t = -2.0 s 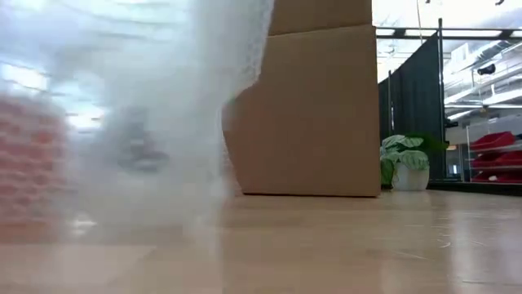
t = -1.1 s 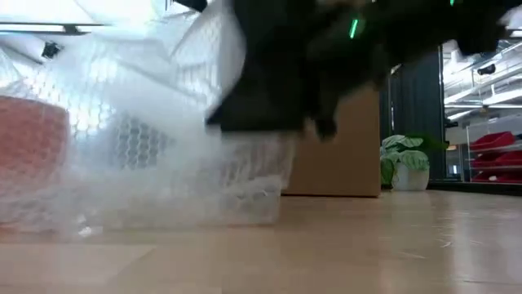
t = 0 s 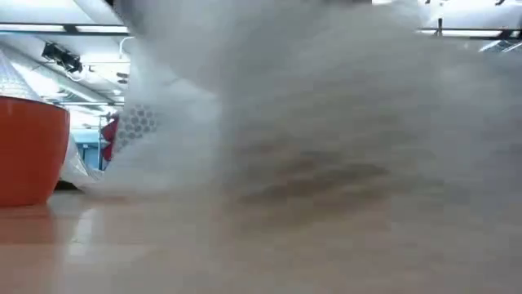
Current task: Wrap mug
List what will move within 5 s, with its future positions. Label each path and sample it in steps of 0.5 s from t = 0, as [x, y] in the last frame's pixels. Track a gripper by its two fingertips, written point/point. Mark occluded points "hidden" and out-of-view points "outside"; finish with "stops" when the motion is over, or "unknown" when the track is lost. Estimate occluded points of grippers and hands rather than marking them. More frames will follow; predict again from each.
orange mug: [23, 151] [23, 151] [23, 151] [23, 151] [23, 151] [23, 151] [23, 151] [23, 152] [37, 136] [77, 96] [111, 126]
bubble wrap sheet: [302, 135] [306, 123] [298, 159] [309, 172] [310, 184] [310, 197] [310, 210] [310, 212] [298, 214] [271, 212] [264, 202]
left gripper: [140, 34]/[147, 31] [121, 9]/[127, 6] outside [228, 115]/[239, 110] [176, 102]/[190, 100] [113, 86]/[129, 87] [49, 69]/[68, 74] [14, 100]/[35, 100] [16, 102]/[32, 99] [58, 67]/[66, 64] [88, 96]/[95, 91]
right gripper: outside outside [448, 88]/[457, 90] outside outside outside [365, 133]/[374, 139] [363, 136]/[372, 141] [300, 155]/[311, 159] [188, 194]/[201, 196] [278, 136]/[288, 138]

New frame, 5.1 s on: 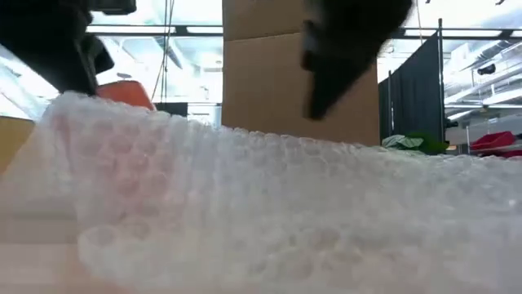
orange mug: [114, 137] [92, 126] [166, 122] [177, 142] [189, 133] [194, 142] [197, 147] [200, 148] stops
bubble wrap sheet: [265, 200] [279, 207] [275, 212] [273, 214] [271, 214] stops
left gripper: [89, 106]/[96, 101] [59, 115]/[68, 109] [139, 108]/[146, 103] [149, 125]/[157, 121] [154, 110]/[162, 106] [154, 121]/[162, 118] [154, 122]/[169, 120] [151, 120]/[179, 118] outside outside [87, 33]/[97, 29]
right gripper: [308, 118]/[317, 120] [440, 202]/[454, 202] [456, 144]/[475, 145] [448, 109]/[465, 110] [466, 99]/[483, 100] [466, 101]/[483, 101] [457, 103]/[474, 103] [452, 104]/[468, 104] outside outside outside

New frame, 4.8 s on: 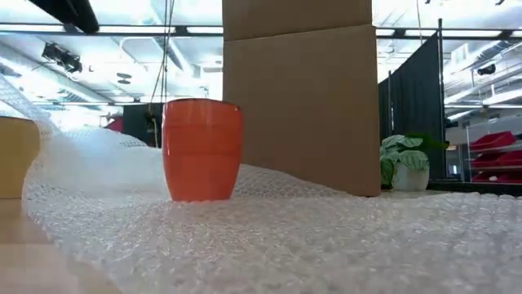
bubble wrap sheet: [268, 214] [269, 208] [290, 167] [249, 127] [205, 103] [188, 108] [179, 114] [181, 118] [180, 120] [173, 114] [170, 111]
left gripper: [87, 33]/[97, 29] outside [89, 15]/[97, 11] [99, 16]/[110, 12] [109, 16]/[122, 14] outside outside outside outside outside [2, 10]/[18, 2]
right gripper: outside [514, 69]/[520, 73] [499, 37]/[512, 37] outside outside outside outside [195, 35]/[206, 38] [198, 80]/[208, 84] [180, 49]/[190, 61] [175, 33]/[185, 47]

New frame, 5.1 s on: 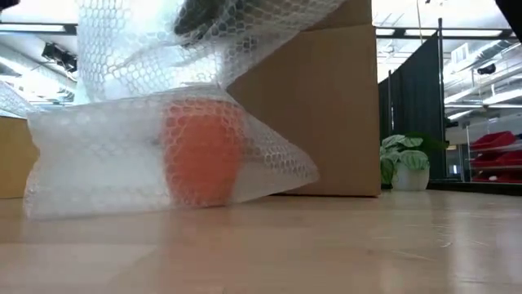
bubble wrap sheet: [170, 110] [172, 113] [175, 117] [175, 122] [174, 127] [172, 130] [173, 134] [171, 125] [171, 122] stops
left gripper: [2, 10]/[18, 2] outside [111, 8]/[118, 6] [136, 41]/[143, 35] [154, 71]/[160, 62] [139, 83]/[146, 76] [121, 51]/[127, 45] [112, 30]/[117, 22] [107, 56]/[112, 46] [110, 55]/[113, 42] [111, 53]/[113, 38]
right gripper: [175, 31]/[185, 46] [173, 37]/[186, 57] [169, 32]/[184, 57] outside outside [184, 69]/[201, 79] [190, 87]/[207, 95] [169, 36]/[186, 51] outside outside outside

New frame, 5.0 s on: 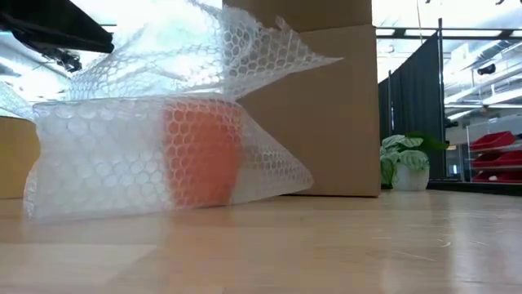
orange mug: [203, 152] [203, 152] [203, 152] [202, 152] [205, 152] [220, 149] [215, 151] [239, 153] [269, 151] [294, 149] [296, 149]
bubble wrap sheet: [171, 121] [171, 124] [170, 134] [170, 137] [170, 137] [178, 132] [178, 136] [196, 139] [219, 139] [237, 138] [241, 136]
left gripper: [111, 53]/[113, 38] [111, 46]/[113, 33] outside [125, 9]/[129, 2] [142, 33]/[148, 21] [121, 33]/[129, 20] [109, 117]/[122, 92] [160, 136]/[165, 111] [194, 100]/[197, 74] [226, 73]/[228, 46] [248, 77]/[248, 49]
right gripper: outside [177, 17]/[184, 23] [194, 66]/[206, 70] [191, 100]/[207, 105] [201, 105]/[219, 110] [234, 106]/[247, 109] [224, 105]/[237, 108] [231, 95]/[246, 99] [259, 81]/[273, 85] [281, 69]/[295, 73] outside

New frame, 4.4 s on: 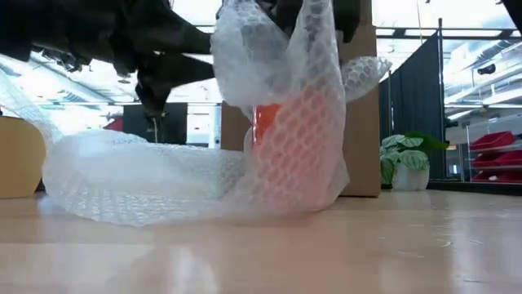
bubble wrap sheet: [237, 139] [240, 136] [243, 133] [244, 131] [243, 128] [241, 127] [240, 137] [240, 139] [239, 139] [237, 140] [235, 142]
left gripper: [222, 72]/[223, 45] [243, 76]/[244, 48] [265, 80]/[265, 52] [243, 71]/[244, 46] [194, 52]/[196, 35] [194, 47]/[195, 29] [257, 69]/[259, 53] [273, 71]/[274, 56] [275, 72]/[277, 57] [275, 73]/[276, 58] [280, 75]/[281, 60]
right gripper: [281, 69]/[295, 73] outside outside outside [302, 15]/[310, 16] [294, 11]/[305, 11] [318, 86]/[333, 88] [298, 52]/[312, 56] [321, 59]/[333, 63] [346, 87]/[356, 89] [316, 73]/[329, 77]

